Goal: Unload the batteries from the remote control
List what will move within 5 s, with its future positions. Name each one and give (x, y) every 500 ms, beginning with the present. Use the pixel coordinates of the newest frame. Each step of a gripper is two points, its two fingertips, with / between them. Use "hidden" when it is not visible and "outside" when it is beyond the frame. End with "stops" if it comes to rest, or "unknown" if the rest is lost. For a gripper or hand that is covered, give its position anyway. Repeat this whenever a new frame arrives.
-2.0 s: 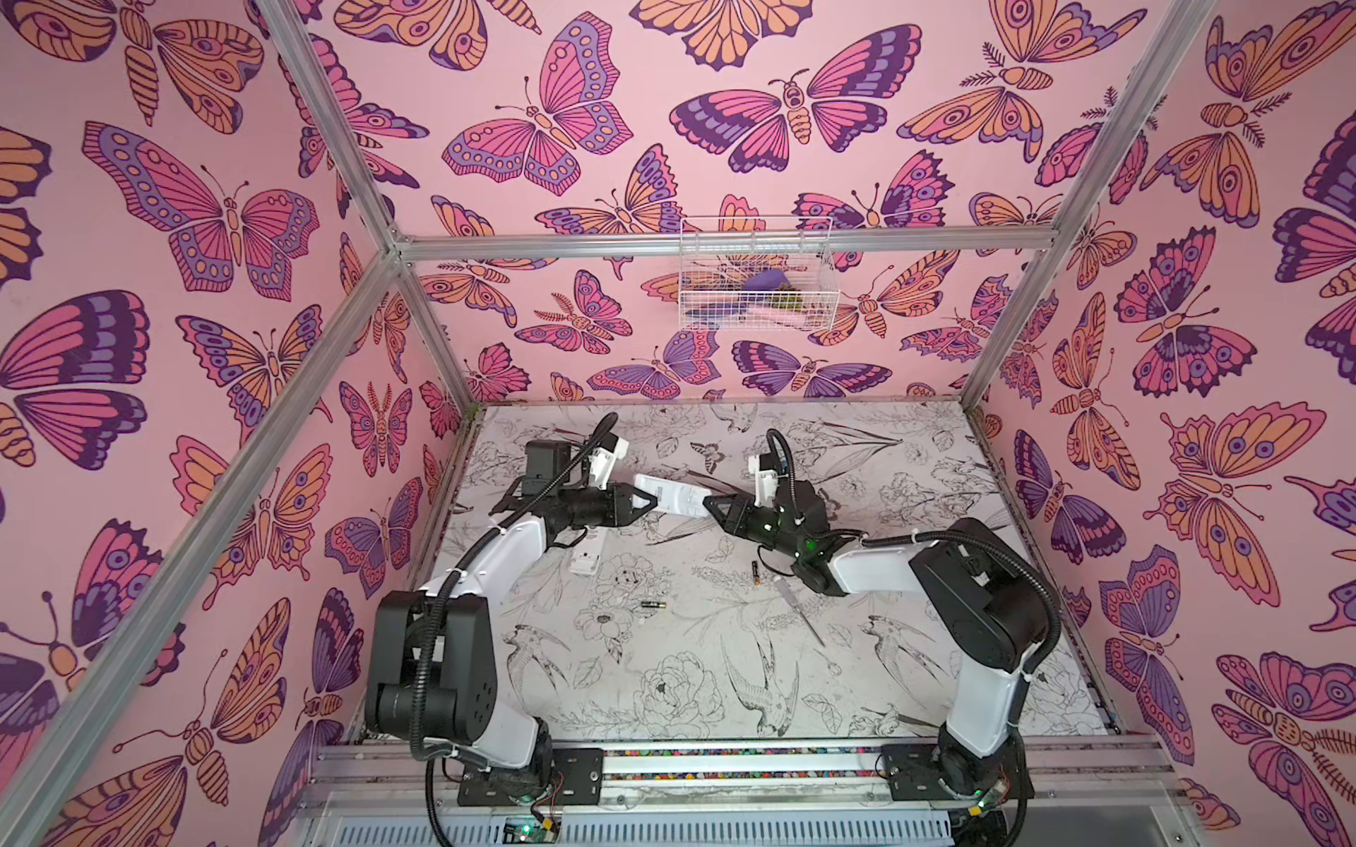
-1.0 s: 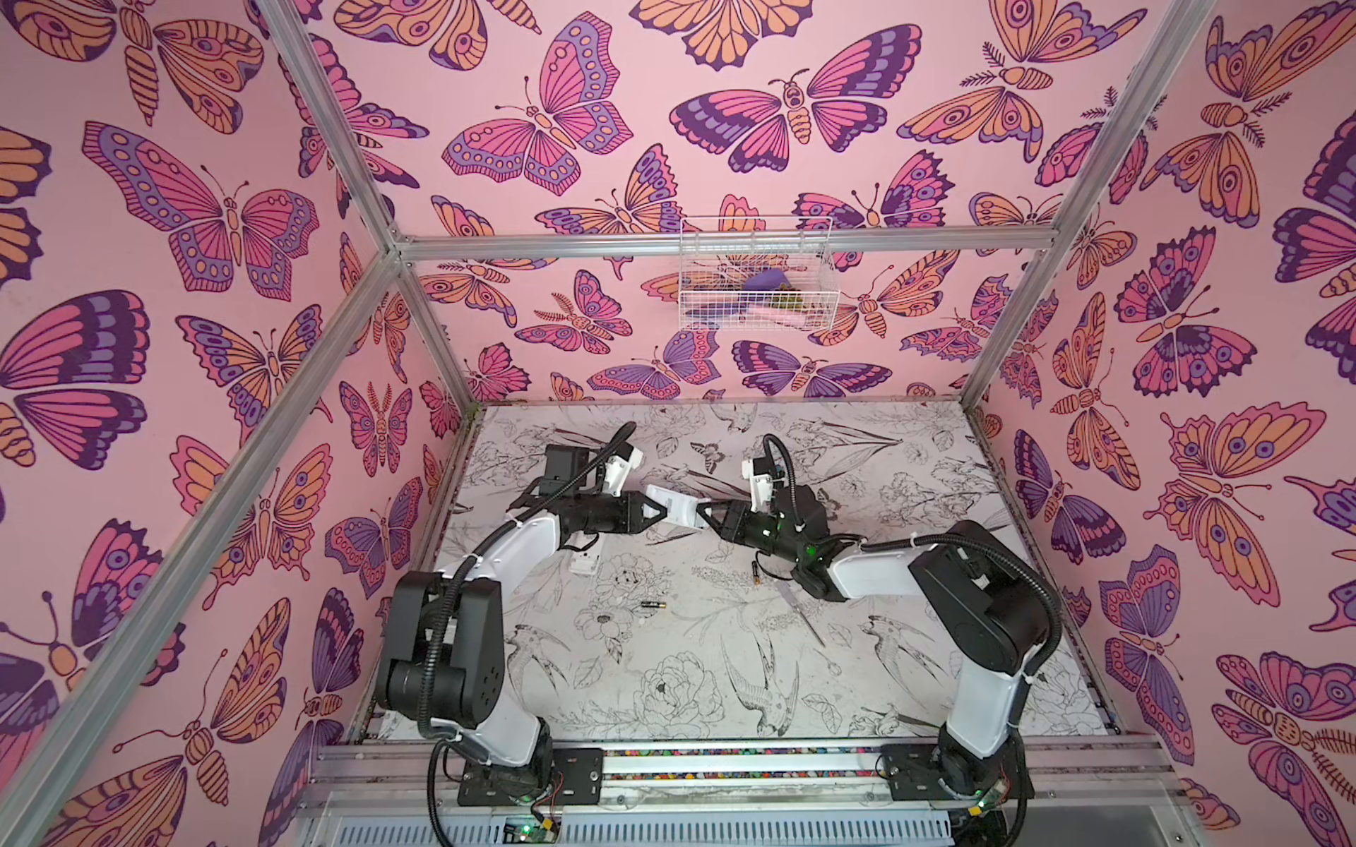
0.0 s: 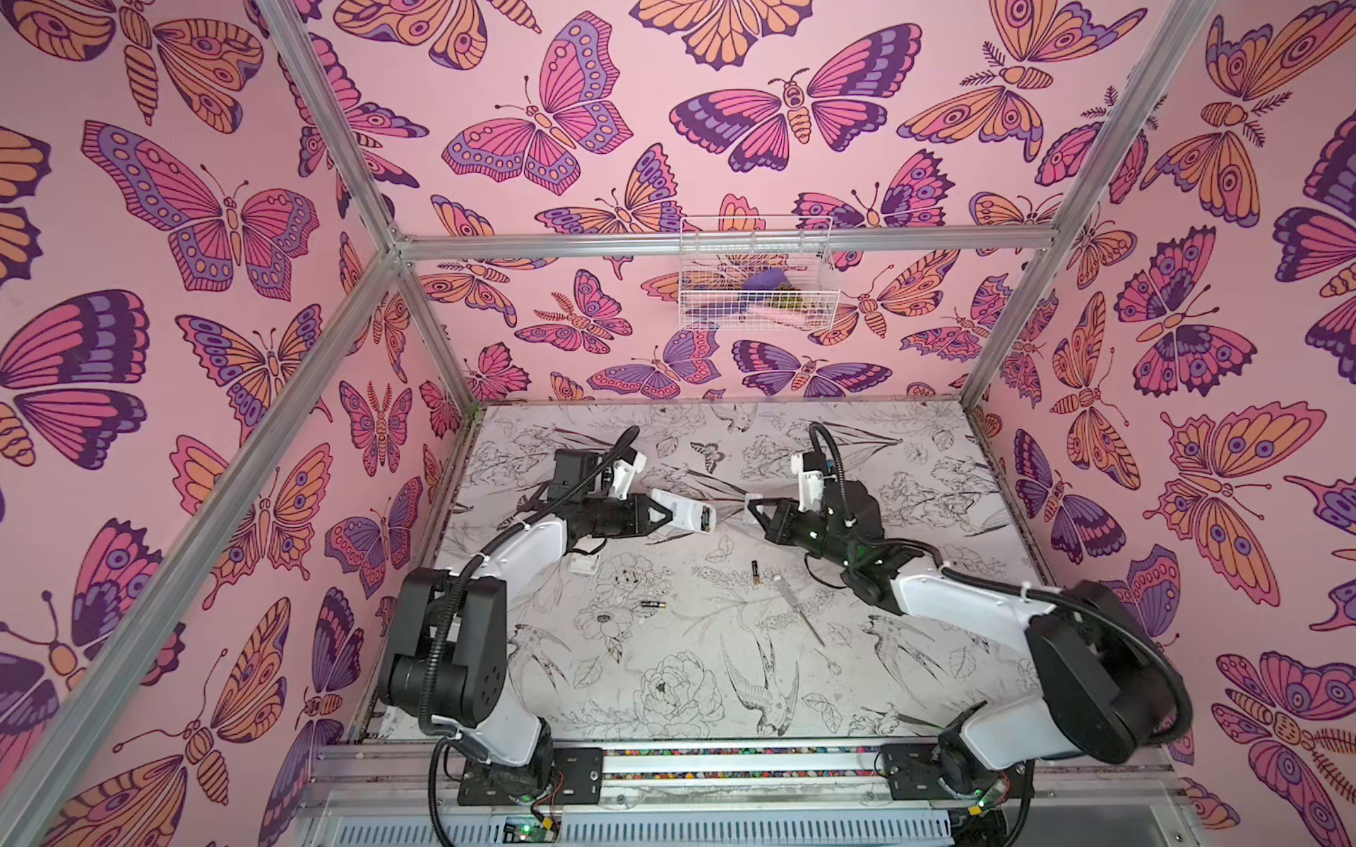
white remote control: (680, 510) (684, 531) stops
white battery cover: (759, 508) hidden hidden hidden (837, 578) stops
clear-handled screwdriver: (797, 608) (797, 608) (797, 608) (797, 608) (797, 608) (797, 608) (797, 608) (800, 610) (795, 588) (787, 562) (780, 535)
right gripper: (748, 504)/(750, 512) (809, 538)/(812, 549) (819, 559)/(822, 571) (822, 570)/(826, 584) (815, 567)/(820, 583) (801, 569)/(808, 587) (784, 576)/(792, 595) (782, 578)/(792, 595) (784, 560)/(793, 574) (786, 537)/(794, 548) (786, 519)/(792, 528)

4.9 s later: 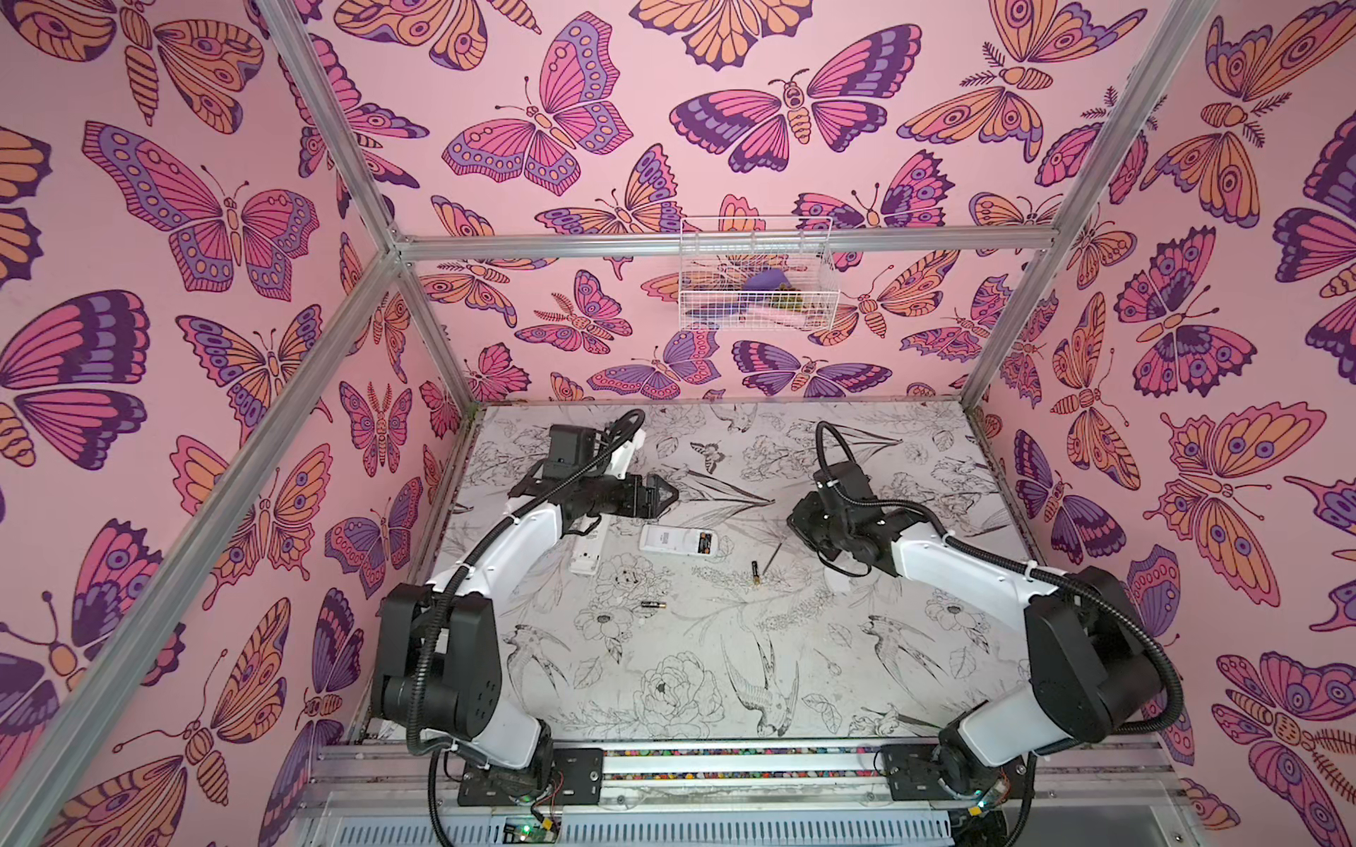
clear-handled screwdriver: (782, 542) (773, 517) (775, 517) (775, 517) hidden hidden hidden (775, 464) (748, 481) (734, 498) (728, 504)
left gripper: (676, 502)/(676, 489) (706, 519)/(714, 508) (706, 548)/(742, 534) (706, 545)/(734, 527) (706, 541)/(736, 520) (700, 499)/(727, 476) (695, 465)/(704, 453) (692, 491)/(695, 482) (703, 505)/(703, 498) (716, 510)/(716, 504) (715, 508)/(716, 501)
right gripper: (788, 521)/(794, 529) (780, 513)/(785, 523) (780, 517)/(784, 525) (780, 517)/(784, 525) (776, 529)/(782, 539) (798, 498)/(799, 535) (801, 451)/(810, 493) (787, 448)/(802, 478) (764, 469)/(772, 480) (744, 492)/(748, 500) (736, 495)/(739, 502)

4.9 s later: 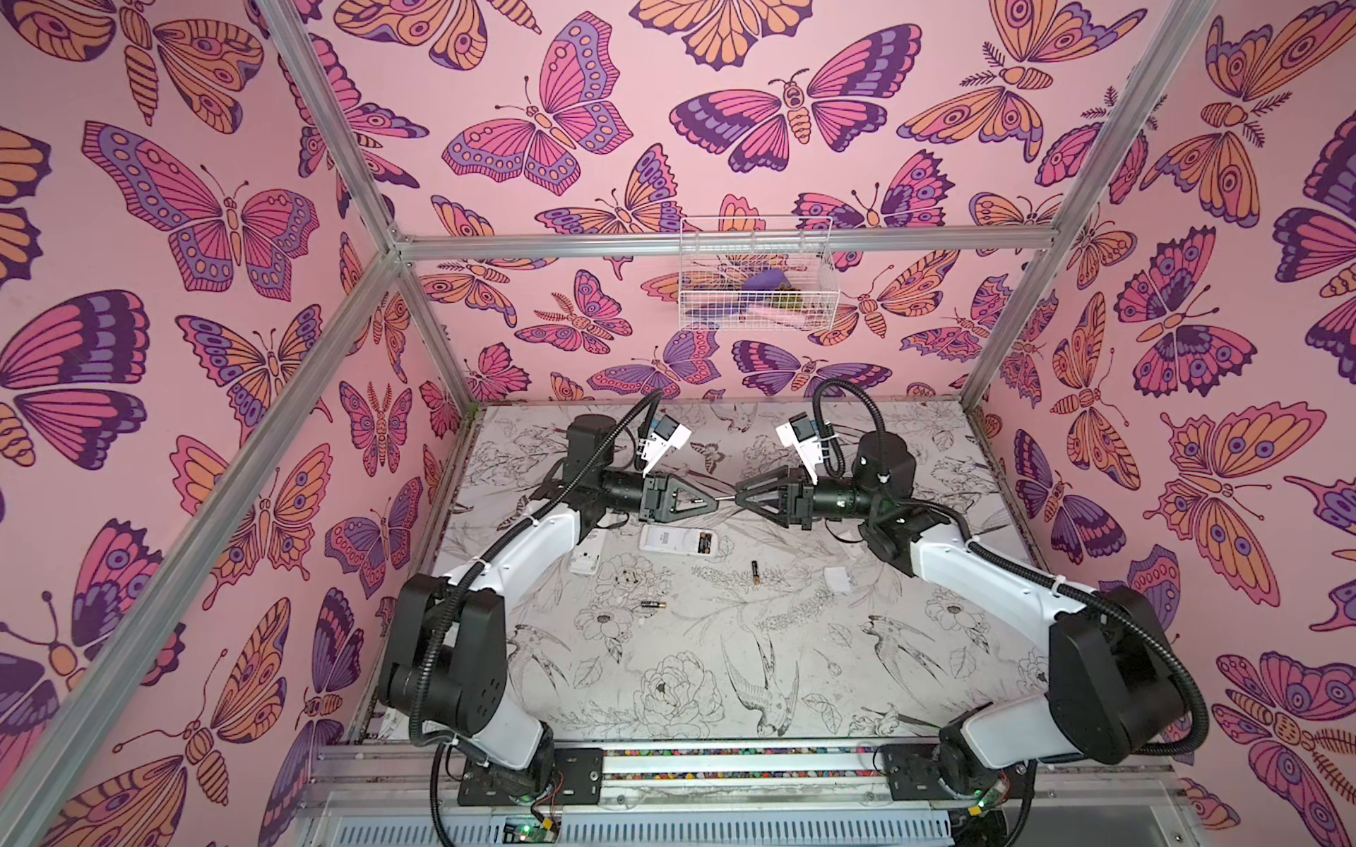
clear-handled screwdriver: (727, 502) (734, 516) (742, 531) (739, 515) (735, 529) (730, 533) stops
left gripper: (718, 508)/(718, 502) (694, 508)/(699, 499) (670, 508)/(680, 496) (657, 542)/(680, 534) (648, 561)/(676, 557) stops
right gripper: (735, 493)/(737, 500) (744, 509)/(747, 515) (753, 524)/(757, 531) (750, 508)/(754, 517) (744, 523)/(748, 529) (731, 527)/(736, 533) (725, 524)/(731, 530) stops

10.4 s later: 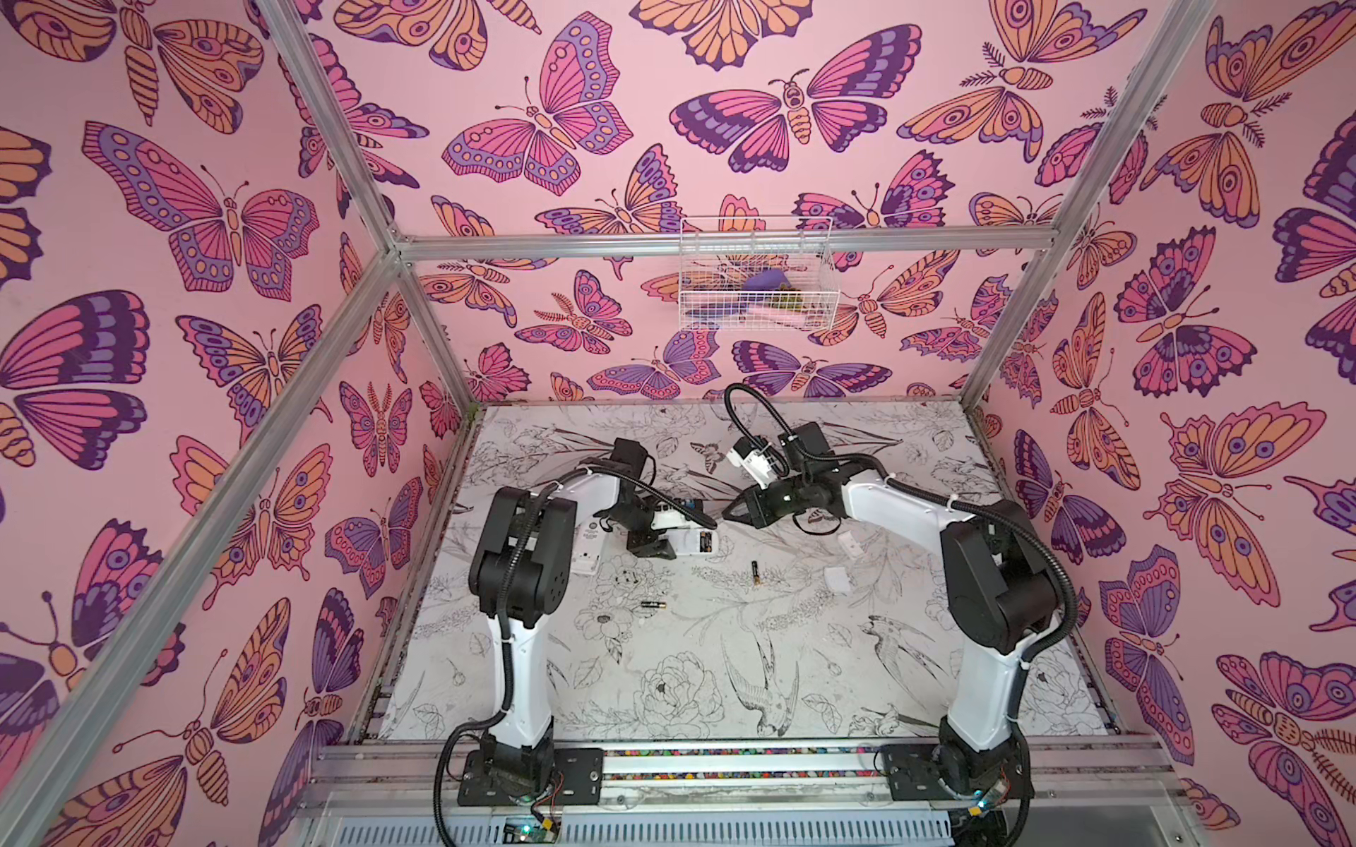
white remote control: (680, 540) (680, 540) (680, 540) (680, 540) (680, 540) (680, 540) (682, 537) (686, 516) (689, 498) stops
clear-handled screwdriver: (720, 521) (726, 527) (723, 528) (721, 531) (722, 530) (721, 527) (728, 518) (740, 509) (740, 471) (746, 474) (752, 512)
small black battery: (706, 542) (706, 542) (706, 542) (706, 542) (706, 542) (706, 542) (709, 538) (712, 518) (714, 503) (721, 522) (725, 548)
left gripper: (650, 555)/(676, 555) (650, 555)/(676, 555) (650, 555)/(676, 555) (650, 555)/(676, 555) (650, 555)/(676, 555) (650, 555)/(676, 555) (659, 551)/(677, 542) (671, 527)/(679, 507) (678, 507)/(685, 484) stops
right gripper: (722, 512)/(727, 519) (728, 520)/(733, 526) (723, 521)/(730, 528) (720, 524)/(726, 531) (721, 524)/(727, 530) (722, 521)/(729, 527) (733, 509)/(738, 516) (750, 496)/(754, 504) (748, 459)/(752, 468) (752, 463)/(756, 471) (758, 501)/(762, 509)

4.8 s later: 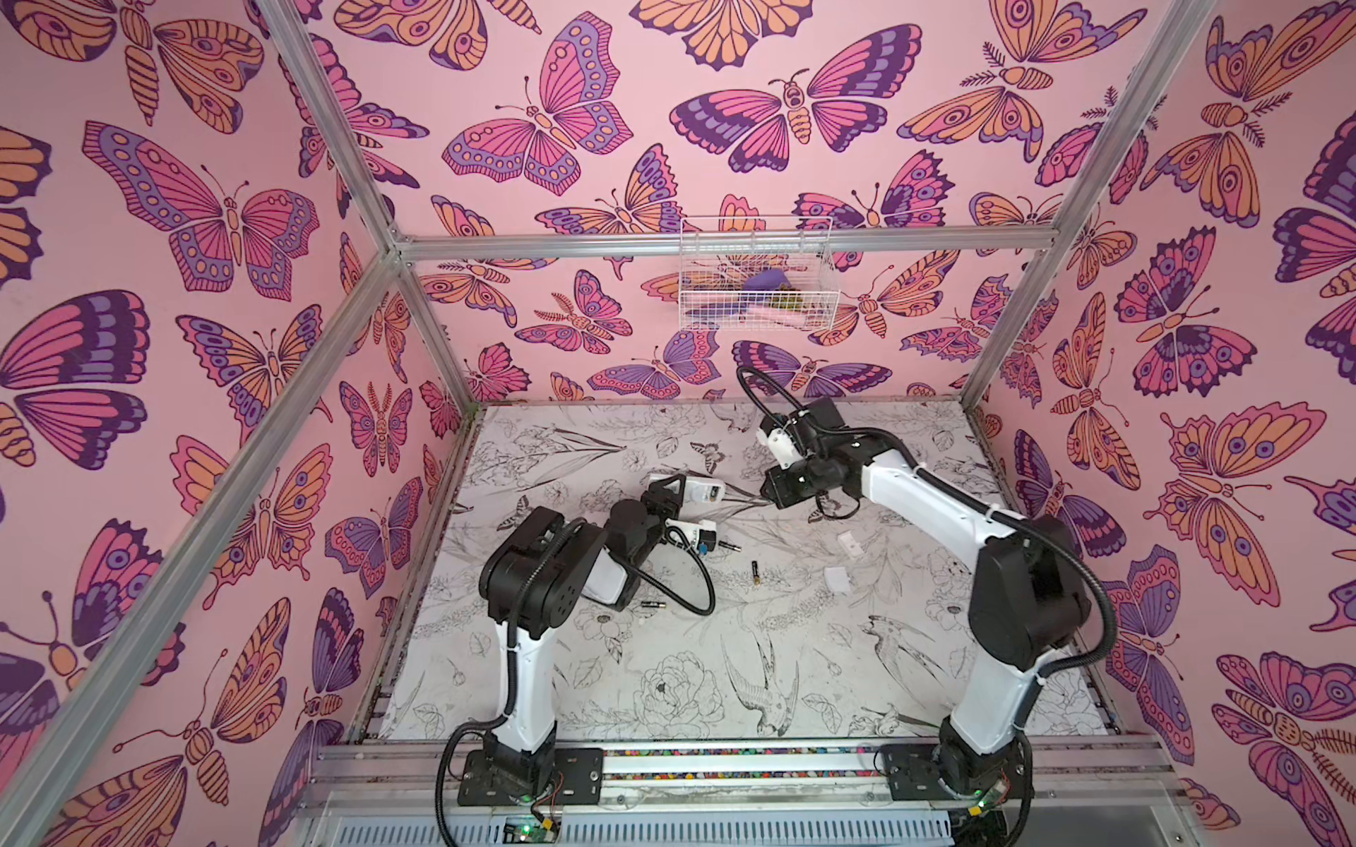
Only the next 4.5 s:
white remote control: (689, 489) (680, 497) (671, 505) (664, 519) (662, 539) stops
clear-handled screwdriver: (754, 502) (749, 528) (745, 554) (742, 566) (743, 558) (737, 554) (726, 543) (706, 531) (679, 519) (658, 531)
small black battery: (727, 544) (723, 554) (720, 564) (718, 572) stops
left gripper: (678, 500)/(684, 476) (669, 509)/(681, 492) (660, 518)/(678, 507) (654, 529)/(677, 525) (653, 543)/(679, 543) (653, 543)/(682, 543) (651, 538)/(673, 530) (640, 532)/(652, 512) (624, 533)/(638, 511) (615, 549)/(634, 526)
right gripper: (761, 489)/(765, 498) (754, 518)/(758, 526) (748, 546)/(752, 555) (745, 560)/(749, 568) (747, 552)/(752, 561) (742, 547)/(747, 556) (730, 537)/(735, 545) (709, 524)/(714, 533) (681, 511)/(686, 519) (660, 522)/(666, 529)

